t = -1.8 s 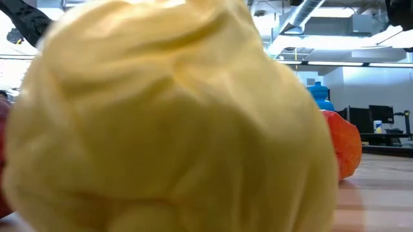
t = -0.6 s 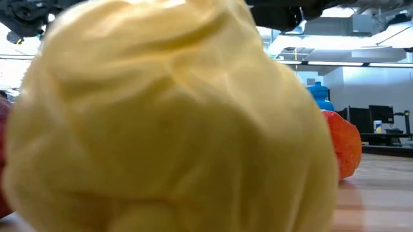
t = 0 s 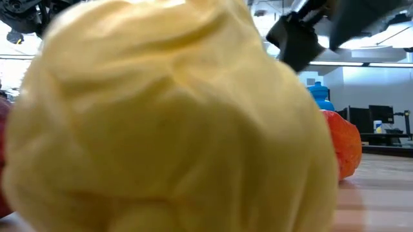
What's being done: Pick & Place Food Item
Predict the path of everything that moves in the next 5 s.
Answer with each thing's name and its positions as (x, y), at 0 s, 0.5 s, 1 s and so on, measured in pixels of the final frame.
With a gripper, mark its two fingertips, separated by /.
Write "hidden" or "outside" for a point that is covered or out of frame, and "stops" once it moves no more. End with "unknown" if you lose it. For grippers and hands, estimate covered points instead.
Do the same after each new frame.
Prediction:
orange-red toy food: (324, 145) (353, 147) (354, 148) (342, 133) (244, 14) hidden hidden hidden hidden hidden hidden
black robot gripper: (281, 82)/(333, 50) (290, 132)/(350, 125) (303, 153)/(344, 158) (297, 129)/(325, 132) (210, 13)/(229, 5) outside outside outside outside outside outside

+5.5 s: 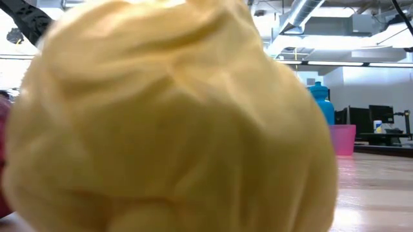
yellow wrinkled toy food: (172, 122) (172, 122) (172, 122) (172, 122) (174, 122) (186, 121) stops
black robot gripper: outside outside outside (187, 42)/(271, 23) (177, 127)/(259, 116) (162, 158)/(237, 155) (164, 158)/(230, 155) (166, 158)/(222, 155) (167, 157)/(214, 155) (165, 155)/(205, 155) (162, 155)/(198, 155)

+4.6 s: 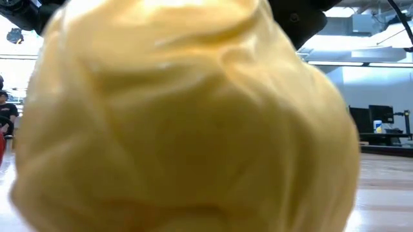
black robot gripper: (165, 155)/(203, 155) (161, 155)/(197, 155) (155, 137)/(190, 137) (114, 75)/(146, 72) (68, 13)/(94, 6) outside outside outside outside outside outside

